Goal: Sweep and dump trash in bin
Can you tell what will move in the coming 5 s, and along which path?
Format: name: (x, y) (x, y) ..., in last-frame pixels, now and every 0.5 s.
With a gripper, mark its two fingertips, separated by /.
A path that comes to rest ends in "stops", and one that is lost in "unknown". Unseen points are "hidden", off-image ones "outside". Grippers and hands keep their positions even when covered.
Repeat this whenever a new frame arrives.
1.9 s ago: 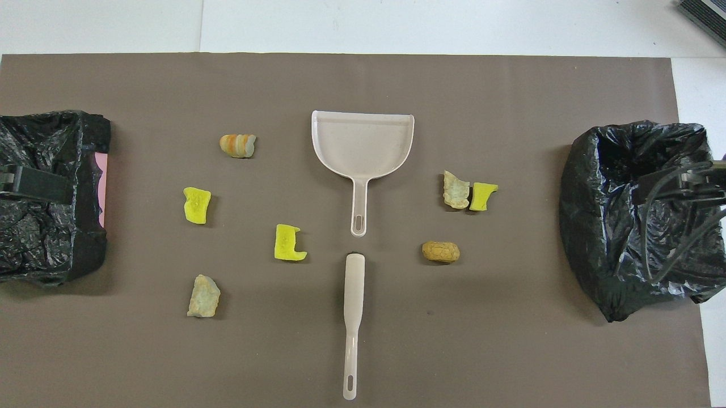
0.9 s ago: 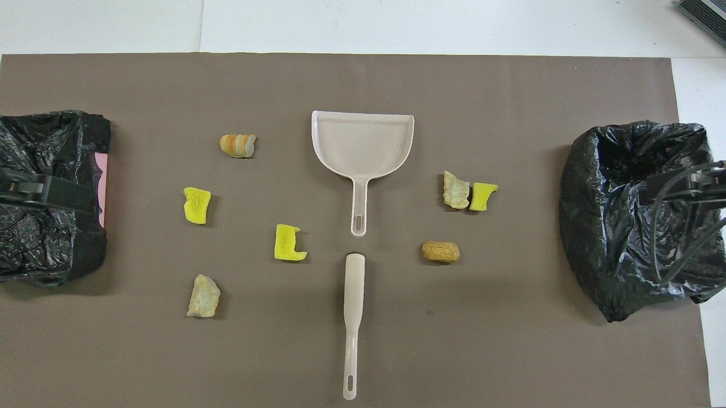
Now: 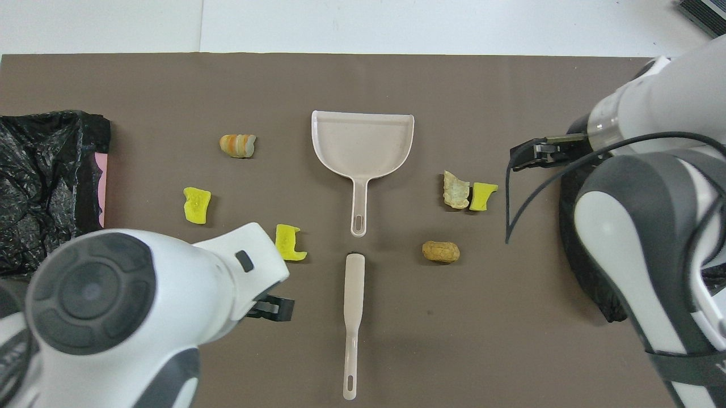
beige dustpan: (362, 153) (362, 153) (362, 153) (362, 153) (362, 153) (363, 153) (371, 149) (388, 129) (375, 152) (381, 205) (385, 243)
beige hand brush: (353, 323) (353, 323) (353, 323) (353, 323) (354, 323) (348, 320) (307, 299) (234, 239) (170, 212) (156, 222) (179, 239)
yellow sponge piece: (196, 205) (196, 205) (196, 205) (196, 205) (196, 205) (196, 205) (196, 205) (196, 205) (196, 205) (196, 205) (213, 214)
robot's left gripper: (277, 304)/(219, 292) (346, 356)/(296, 341) (364, 367)/(319, 356) (369, 363)/(330, 353) (360, 365)/(335, 359) (352, 362)/(340, 359) (310, 347)/(297, 345) (230, 282)/(216, 279) (160, 247)/(146, 244) (149, 263)/(136, 260) (173, 272)/(161, 270)
robot's right gripper: (568, 162)/(515, 163) (469, 164)/(423, 160) (410, 176)/(366, 166) (375, 191)/(333, 183) (373, 197)/(338, 192) (369, 208)/(346, 205) (370, 202)/(356, 200) (407, 183)/(392, 184) (426, 190)/(414, 199) (442, 218)/(437, 232) (447, 239)/(446, 253)

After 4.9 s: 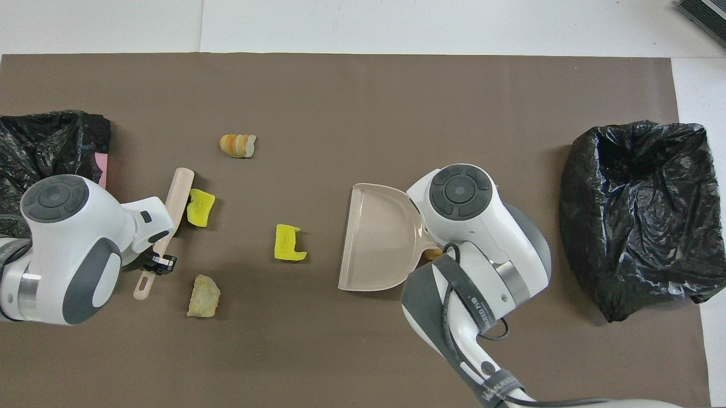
beige dustpan: (388, 240) (376, 250) (369, 249) stops
beige hand brush: (165, 232) (216, 255) (270, 279) (308, 282) (277, 288) (209, 303) (172, 334) (196, 323) (255, 292) (314, 278) (329, 275)
yellow sponge piece: (200, 207) (247, 231) (298, 253) (333, 255) (335, 254) (322, 258) (320, 258) (320, 258) (325, 258) (343, 229) (353, 209)
notched yellow sponge piece: (288, 243) (288, 243) (321, 260) (353, 270) (362, 270) (363, 270) (363, 270) (363, 270) (363, 270) (371, 242) (377, 222)
pale bread chunk: (203, 297) hidden hidden (203, 297) hidden hidden (204, 296) (218, 286) (271, 259) (330, 241) (348, 236)
robot's left gripper: (160, 269)/(148, 267) (211, 290)/(199, 287) (267, 318)/(255, 316) (320, 326)/(308, 325) (311, 325)/(298, 327) (229, 337)/(215, 341) (185, 371)/(170, 377) (214, 363)/(201, 369) (276, 317)/(265, 322) (335, 315)/(323, 318) (348, 313)/(336, 315)
robot's right gripper: (454, 235)/(452, 250) (435, 243)/(435, 258) (431, 239)/(431, 254) stops

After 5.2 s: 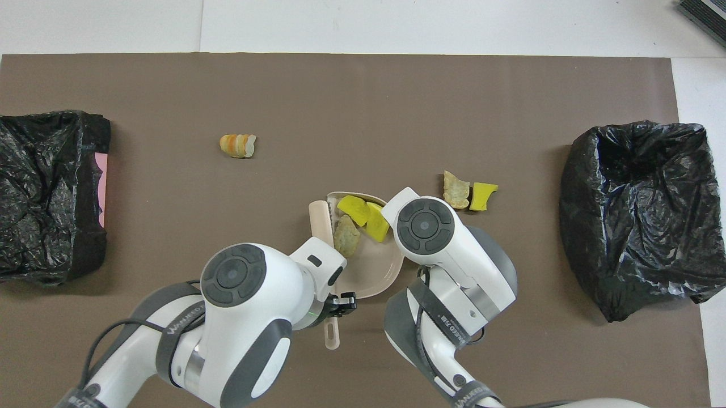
beige dustpan: (368, 246) (368, 245) (366, 239) (366, 238) (366, 238) (366, 236) (366, 236) (369, 234) (390, 222) (455, 202) (540, 199)
beige hand brush: (324, 272) (229, 211) (184, 157) (178, 147) (201, 176) (270, 235) (288, 262) (280, 266) (275, 269) (302, 305) (319, 351)
yellow sponge piece: (353, 209) (353, 207) (358, 201) (358, 201) (359, 201) (361, 198) (361, 199) (363, 198) (383, 186) (441, 167) (519, 163)
notched yellow sponge piece: (377, 222) (377, 221) (380, 216) (380, 216) (380, 216) (381, 215) (383, 215) (385, 214) (407, 204) (471, 183) (554, 176)
orange-striped bread piece: (237, 145) (237, 145) (237, 145) (238, 145) (251, 151) (324, 204) (361, 236) (365, 235) (385, 224) (445, 205) (526, 202)
pale bread chunk: (346, 236) (343, 235) (344, 228) (344, 227) (344, 227) (345, 224) (379, 253) (383, 253) (404, 242) (470, 222) (555, 217)
robot's left gripper: (318, 301)/(305, 302) (220, 246)/(207, 244) (172, 187)/(160, 183) (169, 191)/(158, 186) (202, 221)/(193, 213) (250, 268)/(242, 260) (280, 297)/(272, 288) (252, 297)/(243, 290) (266, 306)/(254, 303) (311, 345)/(298, 344) (331, 404)/(318, 405)
robot's right gripper: (433, 238)/(433, 252) (433, 238)/(432, 252) (434, 239)/(431, 253) (434, 239)/(431, 253) (434, 240)/(431, 254) (434, 240)/(431, 254) (434, 240)/(431, 254) (435, 239)/(432, 253) (462, 228)/(459, 243) (531, 202)/(529, 217) (619, 190)/(619, 206)

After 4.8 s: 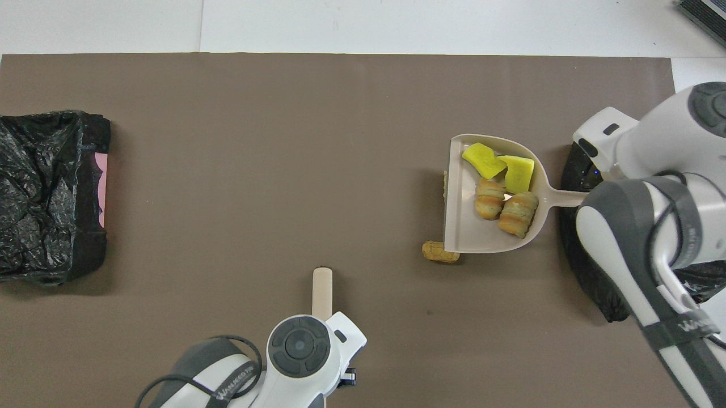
beige dustpan: (501, 195) (591, 204) (675, 215) (716, 223) (714, 227) (715, 231) (719, 231) (719, 231) (714, 226) (632, 200) (542, 178)
beige hand brush: (321, 339) (317, 366) stops
yellow sponge piece: (483, 160) (566, 167) (654, 177) (699, 184) (699, 190) (696, 201) (675, 212) (648, 201) (638, 195) stops
notched yellow sponge piece: (516, 173) (604, 180) (685, 187) (725, 189) (724, 190) (720, 199) (686, 213) (673, 216) (670, 216) (670, 216) hidden
orange-striped bread piece: (489, 198) (575, 207) (664, 217) (710, 223) (692, 226) (644, 232) (636, 231) (636, 230) (636, 230) (636, 230) hidden
pale bread chunk: (517, 214) (605, 222) (685, 236) (725, 244) hidden (681, 256) (669, 257) (669, 256) (669, 256) hidden hidden
robot's left gripper: (328, 384)/(316, 384) outside outside outside (349, 382)/(304, 381) (307, 282)/(258, 277) (208, 198)/(152, 190) (114, 191)/(49, 179) (84, 187)/(16, 177) (71, 191)/(2, 182) (68, 193)/outside
robot's right gripper: (579, 192)/(579, 207) (676, 196)/(677, 212) outside outside outside outside outside outside outside (721, 199)/(716, 217) (607, 228)/(594, 239)

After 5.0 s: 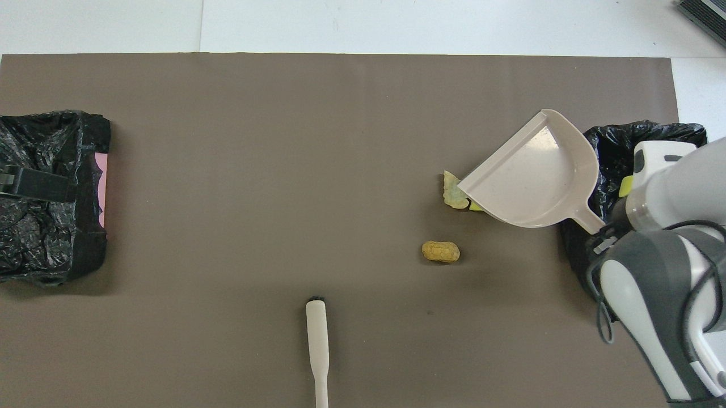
beige dustpan: (541, 178) (475, 163) (405, 150) (372, 157) (347, 163) stops
beige hand brush: (320, 368) (320, 368) (320, 368) (320, 368) (320, 368) hidden hidden (320, 368) (320, 368) (327, 352) (342, 332)
robot's left gripper: (68, 193)/outside (64, 203)/outside (59, 204)/outside (60, 205)/outside (61, 205)/outside (81, 196)/(11, 187) (195, 192)/(136, 177) (289, 201)/(236, 191) (350, 208)/(304, 206) (365, 213)/(323, 215) (358, 215)/(336, 216)
robot's right gripper: (605, 228)/(593, 239) (506, 221)/(491, 225) (425, 211)/(410, 211) (362, 216)/(347, 215) (360, 216)/(323, 214) (339, 267)/(295, 269) (341, 333)/(296, 337) (350, 390)/(305, 394) (347, 402)/(311, 404) (334, 401)/(322, 402) (341, 362)/(329, 360)

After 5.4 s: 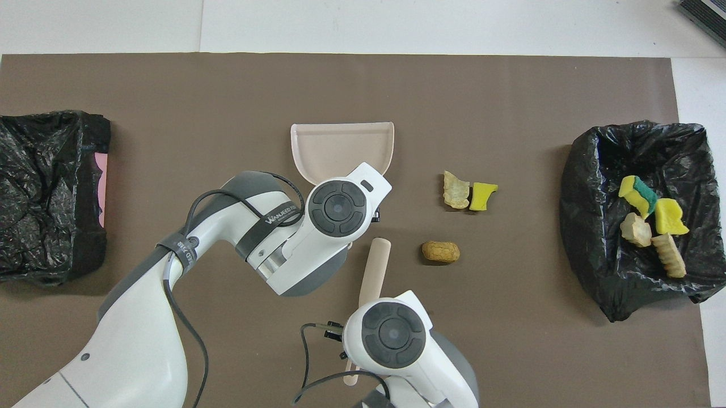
beige dustpan: (344, 163) (333, 170) (328, 194) (331, 217) (336, 229) (337, 233) (335, 231) (340, 233) (347, 241) stops
beige hand brush: (366, 308) (446, 261) (500, 236) (516, 231) (473, 234) (419, 238) (389, 241) (472, 243) (487, 291) (423, 290) (410, 280)
small yellow sponge piece: (482, 196) (482, 196) (482, 196) (474, 197) (444, 201) (397, 210) (351, 221) (356, 222) (364, 228) (358, 225) (356, 230)
ridged pale bread piece: (455, 190) (455, 190) (455, 190) (450, 190) (427, 192) (385, 199) (324, 223) (326, 224) (335, 231) (333, 230) (331, 225)
golden brown nugget: (440, 252) (440, 252) (440, 252) (440, 252) (440, 252) hidden hidden (440, 252) (438, 252) (391, 250) (358, 259)
robot's left gripper: (349, 218)/(335, 218) (310, 223)/(298, 216) (278, 229)/(270, 216) (265, 236)/(263, 222) (275, 254)/(273, 240) (275, 257)/(271, 244) (275, 258)/(271, 244) (285, 263)/(281, 249) stops
robot's right gripper: (378, 333)/(366, 329) (439, 294)/(427, 291) (512, 259)/(500, 259) (523, 256)/(511, 257) (458, 255)/(447, 258) (402, 272)/(390, 275) (421, 265)/(409, 267) (506, 289)/(493, 290) (496, 321)/(484, 321) (433, 319)/(422, 320) (415, 309)/(403, 310)

